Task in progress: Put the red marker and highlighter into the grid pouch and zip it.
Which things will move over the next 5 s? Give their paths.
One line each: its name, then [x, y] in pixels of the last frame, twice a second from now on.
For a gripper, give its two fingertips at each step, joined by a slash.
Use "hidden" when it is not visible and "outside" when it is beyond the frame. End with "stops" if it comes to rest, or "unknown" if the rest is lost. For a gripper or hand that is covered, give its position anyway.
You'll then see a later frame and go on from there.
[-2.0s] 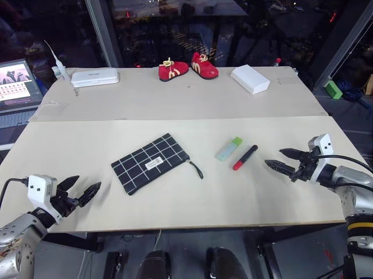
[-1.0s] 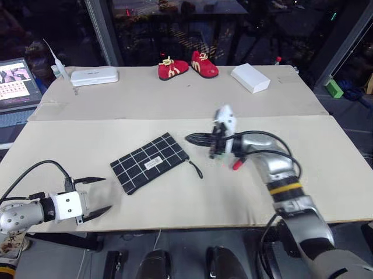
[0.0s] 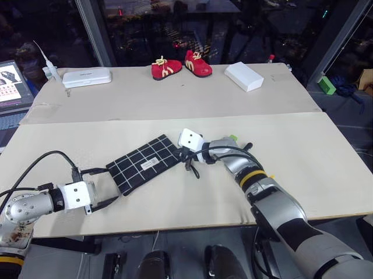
black grid zipper pouch: [145, 164] [147, 164] [150, 163] [149, 163] [146, 156] [149, 148] [149, 146] [150, 146] stops
left gripper: [110, 170]/[119, 196] [122, 167]/[133, 191] [136, 159]/[145, 184] [143, 178]/[147, 180] [141, 171]/[145, 172] [142, 158]/[145, 159] [142, 154]/[145, 155] [142, 154]/[145, 156] [143, 154]/[146, 156] [144, 154]/[147, 156] [146, 153]/[149, 154]
right gripper: [173, 152]/[172, 153] [175, 150]/[174, 152] [176, 150]/[175, 152] [177, 150]/[175, 152] [178, 118]/[172, 126] [192, 129]/[185, 137] [190, 134]/[183, 140] [186, 136]/[183, 139] [178, 144]/[177, 146] [164, 156]/[163, 158] [156, 158]/[153, 163]

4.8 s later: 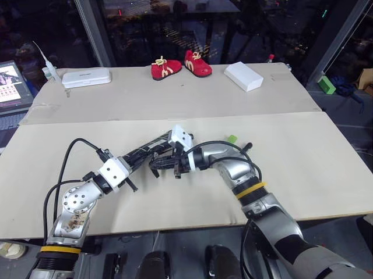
black grid zipper pouch: [152, 148] [153, 145] [156, 146] [158, 146] [159, 146] [159, 146] [157, 146] [155, 146] [155, 146] [162, 148] [166, 151]
red and black marker: [242, 156] [242, 156] [242, 156] [242, 156] [242, 156] [242, 156] [246, 153] [239, 136] [209, 134] [202, 144] [203, 147]
left gripper: [146, 152]/[149, 154] [146, 153]/[149, 155] [147, 155]/[150, 156] [149, 155]/[152, 156] [150, 155]/[153, 157] [151, 156]/[154, 158] [148, 156]/[151, 158] [146, 156]/[149, 157] [146, 156]/[149, 157] [153, 159]/[155, 161] [156, 161]/[159, 163]
right gripper: [151, 163]/[149, 165] [164, 151]/[159, 160] [203, 143]/[197, 151] [230, 140]/[225, 144] [241, 144]/[241, 149] [241, 152]/[245, 159] [244, 148]/[248, 153] [238, 133]/[239, 137] [211, 133]/[208, 138] [204, 141]/[202, 147] [203, 143]/[202, 149]

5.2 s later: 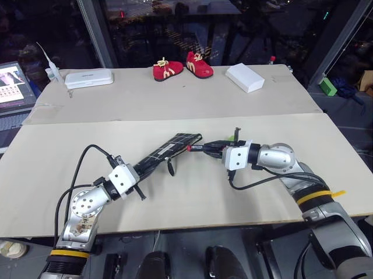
black grid zipper pouch: [167, 152] [170, 152] [170, 153] [166, 156] [176, 153] stops
red and black marker: [203, 148] [202, 146] [185, 149] [178, 155] [182, 151] hidden hidden hidden hidden hidden hidden
green highlighter: [227, 148] [227, 148] [227, 148] [227, 148] hidden [225, 147] [224, 145] [222, 144] [216, 140] [213, 137] [212, 140]
left gripper: [156, 162]/[159, 163] [159, 162]/[162, 164] [159, 161]/[162, 163] [160, 162]/[163, 164] [164, 159]/[167, 160] [163, 160]/[166, 161] [162, 161]/[165, 162] [161, 162]/[164, 163] [162, 160]/[165, 162] [163, 159]/[166, 161] [163, 158]/[166, 159]
right gripper: [203, 144]/[202, 151] [202, 142]/[201, 148] [184, 146]/[184, 152] [174, 152]/[175, 161] [194, 129]/[194, 150] [209, 139]/[205, 154] [215, 143]/[209, 153] [221, 146]/[213, 151] [218, 139]/[214, 145] [217, 132]/[215, 142] [215, 133]/[215, 145]

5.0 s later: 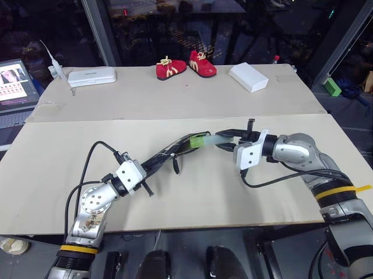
black grid zipper pouch: [174, 151] [174, 151] [175, 152] [176, 152] [177, 152] [177, 151] [177, 151] [178, 152] [180, 152] [180, 152] [188, 155]
green highlighter: [212, 140] [203, 142] [184, 149] [176, 151] [176, 152] [176, 152] hidden hidden hidden hidden hidden
left gripper: [163, 158]/[166, 159] [164, 157]/[166, 159] [165, 157]/[168, 159] [165, 159]/[168, 160] [165, 159]/[168, 160] [165, 158]/[168, 160] [165, 158]/[168, 159] [165, 157]/[168, 159] [166, 157]/[169, 159] [168, 157]/[171, 159] [170, 156]/[175, 164]
right gripper: [215, 133]/[215, 145] [206, 134]/[207, 146] [189, 137]/[191, 151] [198, 118]/[198, 144] [208, 149]/[202, 167] [177, 160]/[166, 173] [183, 157]/[176, 165] [194, 155]/[192, 157] [223, 141]/[222, 143] [231, 145]/[225, 152] [246, 149]/[240, 158]

